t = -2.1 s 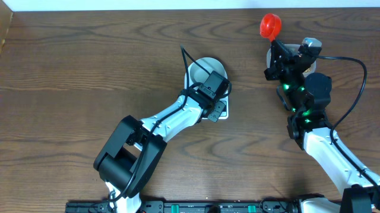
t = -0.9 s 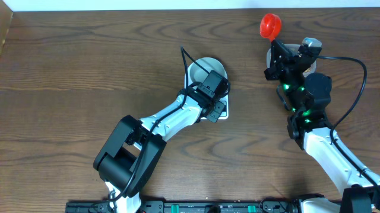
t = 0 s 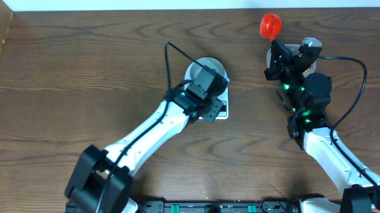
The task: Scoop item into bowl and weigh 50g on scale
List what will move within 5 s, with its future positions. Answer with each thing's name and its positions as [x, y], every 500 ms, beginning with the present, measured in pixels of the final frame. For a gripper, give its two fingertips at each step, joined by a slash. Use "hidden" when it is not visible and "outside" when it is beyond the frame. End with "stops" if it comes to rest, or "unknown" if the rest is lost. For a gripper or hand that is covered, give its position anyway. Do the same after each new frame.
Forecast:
red measuring scoop: [271, 27] [271, 26] [271, 25] [272, 22] stops
robot's left gripper: [207, 102]/[215, 107] [182, 98]/[207, 111] [167, 93]/[191, 108] [157, 90]/[180, 106] [150, 90]/[174, 106] [151, 90]/[174, 106] [151, 90]/[175, 107] [156, 94]/[175, 115] [158, 90]/[176, 113] [157, 89]/[176, 112] [146, 88]/[166, 112]

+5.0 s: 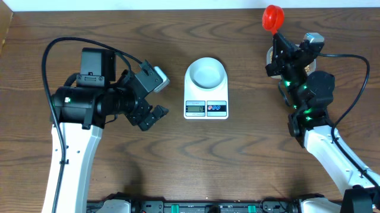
red measuring scoop: [273, 20] [271, 20] [269, 20] [269, 20] [268, 20] [268, 21] [267, 21] [266, 21] [262, 24] [263, 26] [258, 37]
robot's left gripper: [146, 88]/[166, 112] [154, 90]/[171, 115] [154, 89]/[171, 114] [152, 89]/[170, 114] [152, 88]/[170, 113] [153, 96]/[170, 119] [152, 94]/[168, 117] [150, 98]/[166, 121] stops
robot's right gripper: [276, 36]/[276, 36] [275, 36]/[275, 36] [273, 36]/[273, 36] [273, 36]/[273, 36] [272, 36]/[272, 36] [272, 37]/[272, 37] [272, 37]/[272, 37] [272, 37]/[272, 37] [267, 40]/[267, 40] [268, 40]/[268, 40] [264, 50]/[264, 50]

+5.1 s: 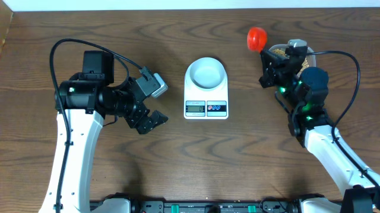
red measuring scoop: [257, 40] [279, 44] [275, 51] [303, 50] [304, 54] [298, 59] [293, 59] [292, 61] stops
robot's right gripper: [263, 53]/[263, 53] [288, 54]/[288, 54] [285, 60]/[285, 60] [305, 55]/[305, 55] [305, 60]/[305, 60] [299, 66]/[299, 66] [291, 67]/[291, 67] [296, 68]/[296, 68] [295, 70]/[295, 70] [298, 69]/[298, 69] [300, 71]/[300, 71]

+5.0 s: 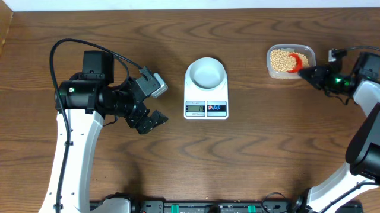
red measuring scoop: [294, 63] [300, 63] [299, 60] [294, 56] [273, 52] [247, 53] [228, 55] [220, 58] [218, 61] [216, 64] [215, 65]
robot's right gripper: [300, 71]/[300, 71] [310, 71]/[310, 71] [310, 68]/[310, 68] [309, 65]/[309, 65] [284, 60]/[284, 60] [256, 58]/[256, 58] [239, 61]/[239, 61] [231, 64]/[231, 64] [230, 67]/[230, 67] [229, 71]/[229, 71] [226, 72]/[226, 72]

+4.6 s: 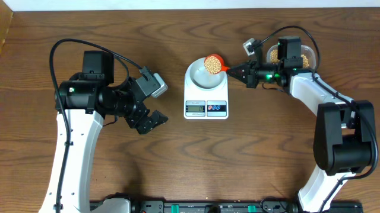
red measuring scoop: [216, 64] [215, 65] [214, 65] [215, 62] [213, 63] [214, 62] [214, 60] [213, 60] [212, 61] [212, 59] [214, 57]
robot's right gripper: [227, 71]/[227, 71] [226, 72]/[226, 72] [226, 71]/[226, 71] [227, 69]/[227, 69] [225, 70]/[225, 70] [224, 68]/[224, 68] [224, 67]/[224, 67] [223, 68]/[223, 68] [223, 69]/[223, 69] [222, 68]/[222, 68] [242, 51]/[242, 51]

